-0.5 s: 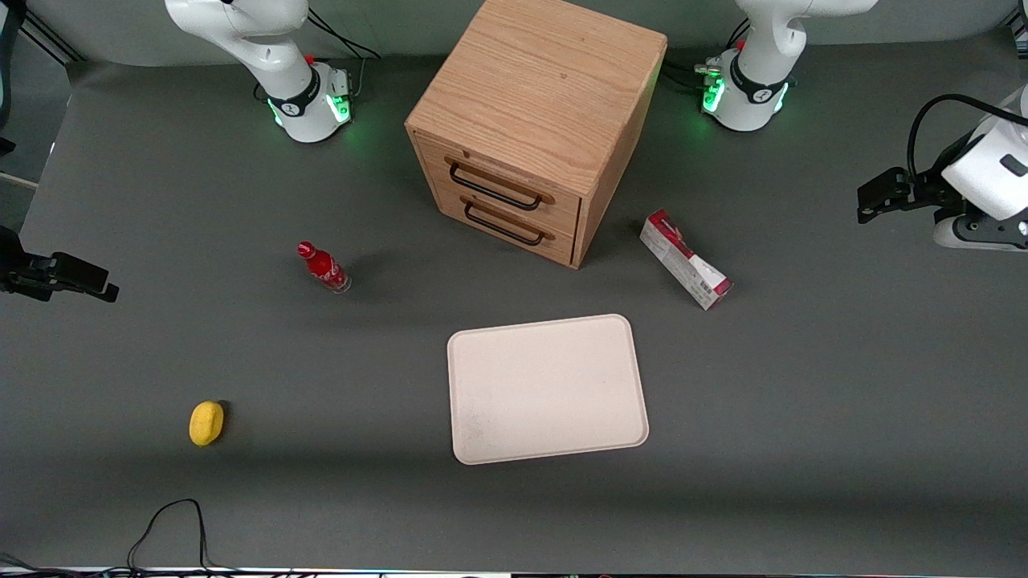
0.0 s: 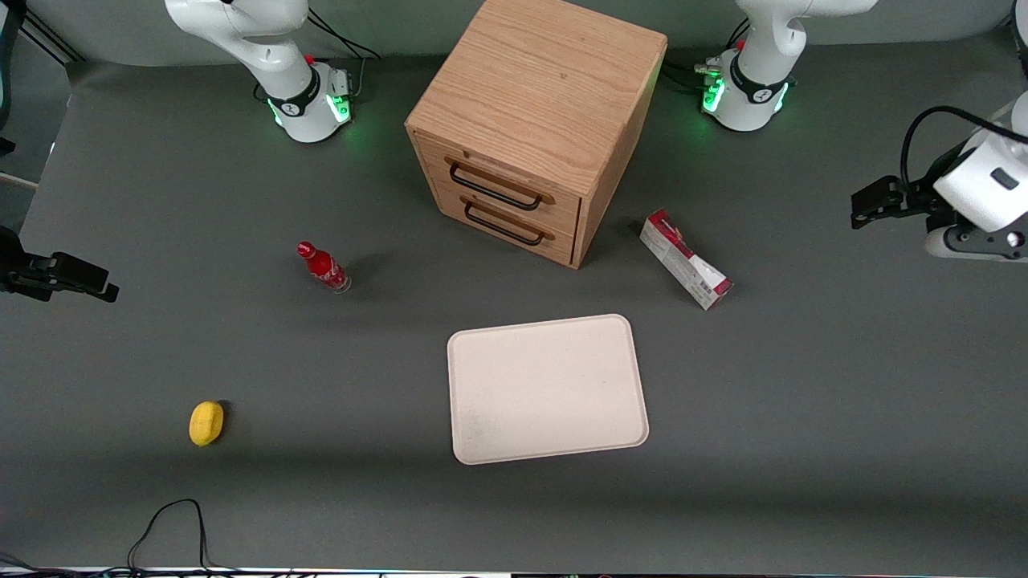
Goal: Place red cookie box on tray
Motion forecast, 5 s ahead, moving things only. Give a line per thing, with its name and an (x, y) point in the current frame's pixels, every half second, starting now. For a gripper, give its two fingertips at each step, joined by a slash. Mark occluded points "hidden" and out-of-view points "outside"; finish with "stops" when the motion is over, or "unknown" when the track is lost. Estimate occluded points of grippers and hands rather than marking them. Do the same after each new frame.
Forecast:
red cookie box: (686, 260) (686, 260) (686, 260) (686, 260) (686, 260) (707, 267) (780, 283) (713, 305) (653, 335) (632, 354) (631, 365)
gripper: (856, 223)/(925, 226) (774, 258)/(827, 239) (693, 274)/(728, 246) (675, 273)/(703, 245) (678, 269)/(692, 256) (708, 270)/(709, 270) (791, 284)/(793, 283) (731, 301)/(733, 301) (652, 345)/(653, 345) (628, 374)/(629, 374) (626, 382)/(635, 381)

